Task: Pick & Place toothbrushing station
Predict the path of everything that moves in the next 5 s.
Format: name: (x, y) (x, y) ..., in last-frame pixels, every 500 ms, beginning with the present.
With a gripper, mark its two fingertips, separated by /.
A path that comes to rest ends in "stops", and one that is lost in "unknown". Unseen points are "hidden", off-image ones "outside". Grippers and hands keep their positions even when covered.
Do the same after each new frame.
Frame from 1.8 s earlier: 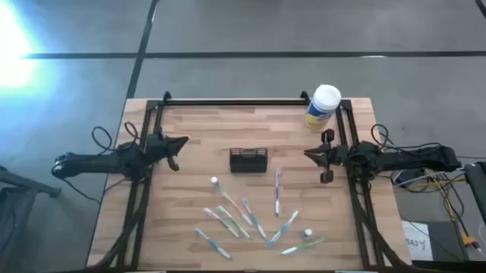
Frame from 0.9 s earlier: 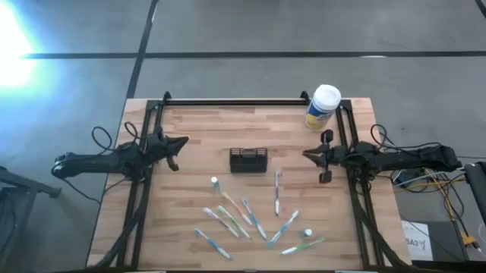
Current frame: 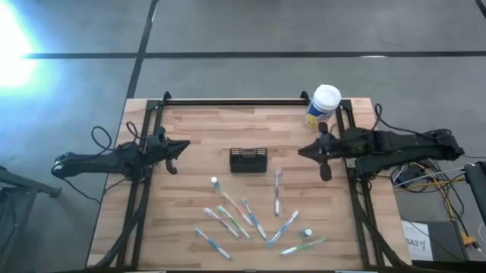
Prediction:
teal toothpaste tube with white cap: (307, 234) (307, 234) hidden hidden hidden hidden hidden hidden hidden hidden (289, 190)
robot's right gripper: (297, 155)/(297, 154) (305, 190)/(305, 188) (308, 220)/(306, 213) (309, 236)/(303, 223) (311, 243)/(304, 230) (312, 241)/(304, 229) (312, 238)/(304, 227) (310, 238)/(303, 229) (308, 236)/(303, 231) (307, 236)/(304, 232) (296, 201)/(295, 196)

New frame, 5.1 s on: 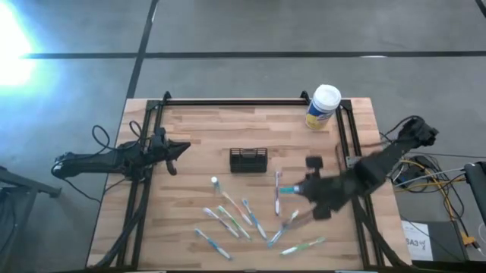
teal toothpaste tube with white cap: (289, 190) (286, 163) (274, 155) (251, 144) (248, 150) (246, 154) (246, 157) (247, 158) (248, 160) hidden hidden
robot's right gripper: (294, 190)/(294, 184) (291, 166)/(291, 161) (280, 158)/(281, 153) (254, 145)/(254, 140) (247, 150)/(247, 146) (251, 157)/(251, 153) (250, 158)/(250, 154) (253, 160)/(253, 156) stops

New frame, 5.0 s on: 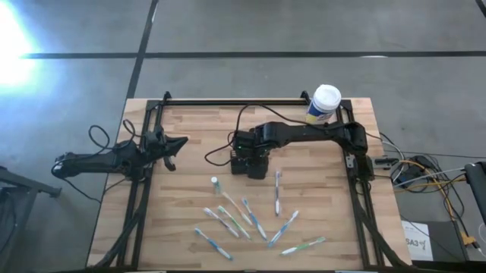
robot's right gripper: (250, 163)/(251, 159) (250, 163)/(250, 159) (249, 165)/(249, 161) (246, 165)/(246, 159) (248, 166)/(248, 157) (247, 159)/(247, 150) (256, 153)/(254, 145) (283, 163)/(282, 162) (292, 164)/(292, 164) (297, 165)/(297, 165) (298, 166)/(298, 166)

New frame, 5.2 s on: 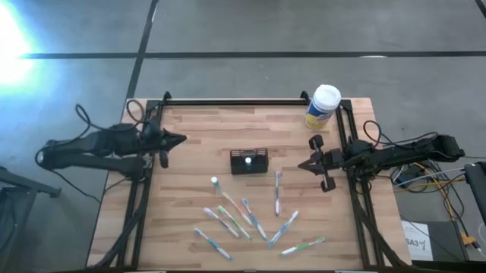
robot's left gripper: (191, 140)/(191, 140) (202, 145)/(202, 147) (217, 156)/(215, 166) (220, 179)/(215, 187) (220, 179)/(215, 187) (216, 176)/(211, 184) (217, 177)/(211, 184) (219, 177)/(214, 185) stops

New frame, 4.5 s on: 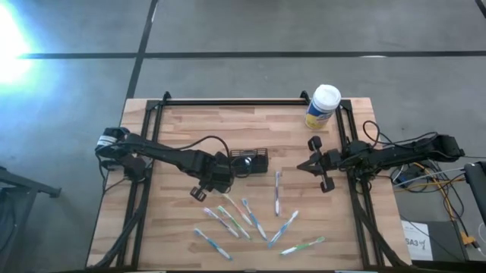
robot's left gripper: (219, 179)/(216, 183) (218, 180)/(216, 183) (217, 179)/(216, 179) (194, 172)/(198, 181) (180, 180)/(187, 190) (182, 181)/(188, 191) (185, 183)/(190, 191) (184, 184)/(186, 188) (183, 179)/(184, 183) stops
robot's right gripper: (297, 167)/(297, 167) (297, 167)/(297, 167) (297, 168)/(297, 167) (297, 168)/(297, 168) (297, 168)/(297, 168) (297, 168)/(297, 168) (297, 167)/(297, 167) (297, 167)/(297, 167) (297, 168)/(297, 168) (293, 169)/(293, 169) (287, 164)/(287, 164)

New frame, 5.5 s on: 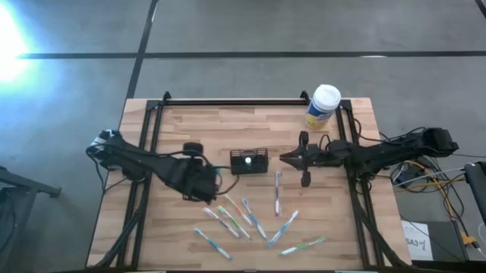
teal toothpaste tube with white cap: (210, 169) (227, 168) (228, 167) (230, 158) (239, 147) (246, 143) (249, 141) (253, 138) stops
robot's left gripper: (201, 165)/(200, 170) (217, 164)/(216, 169) (218, 161)/(217, 166) (220, 151)/(219, 155) (230, 139)/(230, 143) (237, 129)/(237, 132) (242, 128)/(241, 130) (243, 130)/(242, 133) (244, 131)/(243, 134) (244, 131)/(243, 134) (244, 135)/(242, 147)
robot's right gripper: (279, 159)/(278, 157) (269, 163)/(269, 152) (269, 164)/(270, 151) (269, 163)/(269, 151) (269, 159)/(270, 146) (267, 154)/(269, 139) (259, 150)/(262, 135) (257, 147)/(260, 133) (257, 145)/(259, 138) (258, 143)/(259, 139) (262, 143)/(263, 139)

